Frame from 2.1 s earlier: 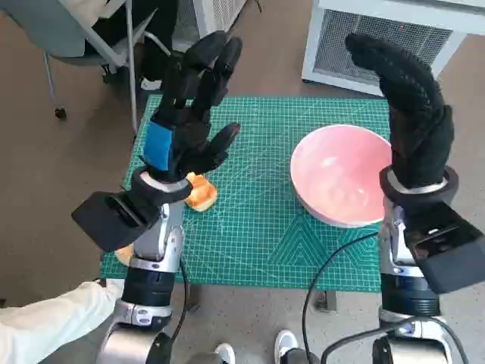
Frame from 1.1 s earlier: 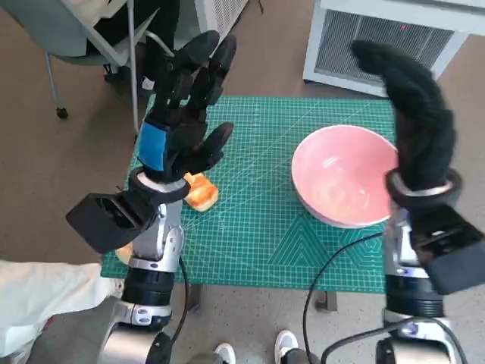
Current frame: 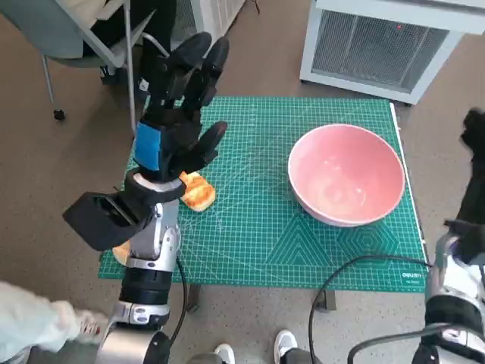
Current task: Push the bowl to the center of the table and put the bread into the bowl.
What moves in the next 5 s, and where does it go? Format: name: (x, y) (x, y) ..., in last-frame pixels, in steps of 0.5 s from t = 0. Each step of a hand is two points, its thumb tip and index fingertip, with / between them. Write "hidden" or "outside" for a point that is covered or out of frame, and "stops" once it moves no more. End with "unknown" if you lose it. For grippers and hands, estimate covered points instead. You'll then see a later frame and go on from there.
pink bowl: (347, 175) (347, 175) (336, 177) (310, 175) (287, 173) (284, 173) stops
left robot hand: (224, 124)/(226, 40) (221, 122)/(222, 39) (211, 126)/(211, 43) (198, 133)/(193, 52) (185, 143)/(178, 65) (176, 159)/(179, 91) (173, 172)/(186, 117) (177, 179)/(200, 141) (182, 187)/(215, 165) (184, 196)/(217, 177) (184, 196)/(210, 179)
right robot hand: (483, 129)/(472, 113) (463, 145)/(432, 134) (427, 139)/(399, 133) (398, 124)/(370, 121) (377, 108)/(350, 106) (393, 85)/(362, 79) (402, 75)/(368, 61) (400, 84)/(366, 57) (399, 93)/(363, 52) (400, 94)/(365, 55) (402, 99)/(368, 61)

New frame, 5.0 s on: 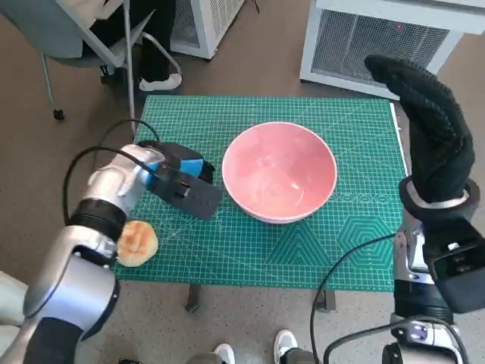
oblong striped bread: hidden (187, 104) (237, 102) (269, 120) (282, 151) (288, 165) (282, 175) (276, 185) (274, 191) stops
left robot hand: (184, 196)/(210, 179) (173, 134)/(210, 104) (222, 122)/(263, 89) (256, 138)/(295, 110) (270, 162)/(303, 145) (270, 164)/(311, 138) (221, 158)/(271, 106) (158, 179)/(208, 126) (106, 218)/(154, 171) (111, 242)/(157, 198) (124, 260)/(164, 223)
right robot hand: (402, 99)/(368, 61) (403, 99)/(370, 61) (404, 100)/(372, 61) (404, 101)/(372, 63) (403, 103)/(371, 65) (404, 104)/(372, 66) (399, 105)/(367, 67) (396, 106)/(363, 68) (393, 107)/(359, 69) (385, 106)/(349, 67) (384, 105)/(348, 66)

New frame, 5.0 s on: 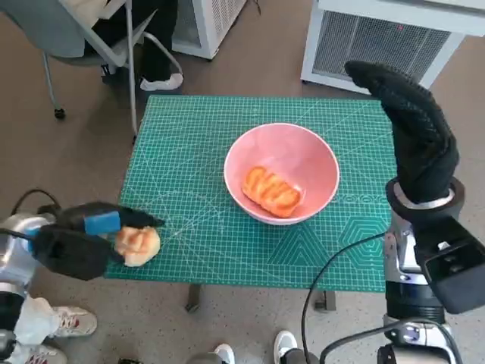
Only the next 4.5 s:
round bread bun: (137, 243) (136, 236) (135, 224) (189, 111) (277, 108) (290, 143) (288, 159) (291, 165) (293, 168) (288, 168)
left robot hand: (124, 260)/(164, 223) (123, 248)/(162, 217) (120, 233)/(157, 209) (171, 129)/(214, 96) (261, 124)/(305, 102) (278, 154)/(315, 135) (278, 166)/(316, 146) (280, 144)/(315, 100) (270, 99)/(289, 25) (247, 86)/(259, 11)
right robot hand: (384, 105)/(348, 66) (388, 106)/(352, 67) (392, 105)/(357, 65) (392, 104)/(358, 64) (389, 99)/(354, 58) (391, 97)/(356, 56) (400, 95)/(365, 53) (408, 91)/(374, 49) (413, 78)/(379, 32) (415, 64)/(382, 13)

